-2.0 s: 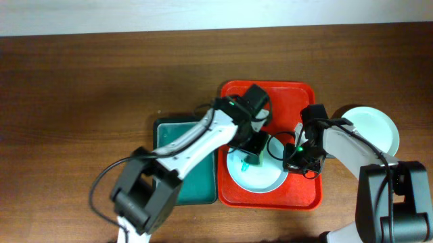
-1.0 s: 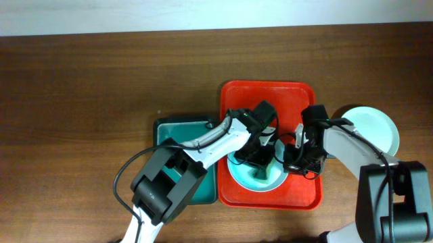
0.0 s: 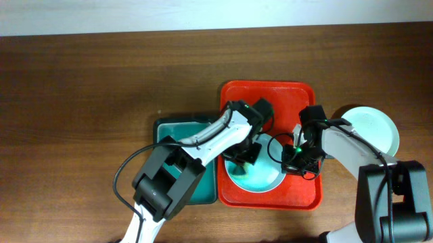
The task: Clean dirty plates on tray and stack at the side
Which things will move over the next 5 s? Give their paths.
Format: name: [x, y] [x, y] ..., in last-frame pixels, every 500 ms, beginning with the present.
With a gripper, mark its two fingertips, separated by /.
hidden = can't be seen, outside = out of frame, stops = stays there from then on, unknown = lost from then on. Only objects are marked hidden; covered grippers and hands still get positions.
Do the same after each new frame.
light blue plate: [255, 163] [255, 163] [257, 165] [201, 145] [192, 131] [221, 121] [250, 111] [292, 116] [337, 124] hidden hidden
green sponge: [239, 168] [206, 163] [189, 163] hidden hidden hidden [189, 155] stops
robot's left gripper: [244, 166]/[244, 166] [191, 121]/[191, 121] [182, 150]/[196, 150] [123, 138]/[160, 129] [123, 143]/[160, 134] stops
robot's right gripper: [284, 172]/[284, 172] [284, 172]/[284, 172] [285, 173]/[285, 173] [234, 136]/[235, 136] [227, 128]/[227, 128] [229, 126]/[229, 126] [251, 125]/[251, 125] [392, 153]/[392, 153] [371, 117]/[385, 128] [303, 151]/[321, 152] [313, 175]/[327, 180]

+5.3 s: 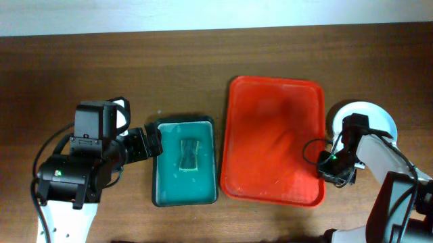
red tray: [274, 140] [279, 137] [282, 134] [283, 135] [285, 136] [285, 137] [278, 138] [270, 138] stops
robot's right gripper: [319, 178]/[323, 180] [322, 176]/[332, 179] [232, 144]/[250, 142] [234, 158]/[237, 158] [231, 165]/[235, 166] [236, 162]/[239, 162] [227, 171]/[228, 171] [226, 148]/[240, 146] [284, 156]/[326, 142] [314, 146]/[349, 150] [308, 144]/[339, 148]

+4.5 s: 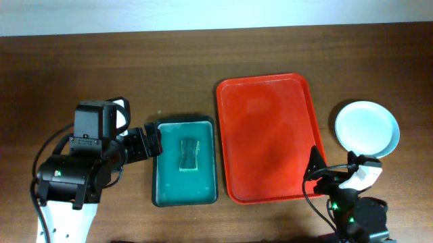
robot's left gripper: [123, 143]/[159, 134] [123, 143]/[159, 133] [123, 143]/[159, 133] [120, 129]/[157, 121] [116, 157]/[150, 155] [125, 155]/[156, 152] stops
robot's right gripper: [314, 146]/[349, 150] [308, 144]/[339, 148] stops

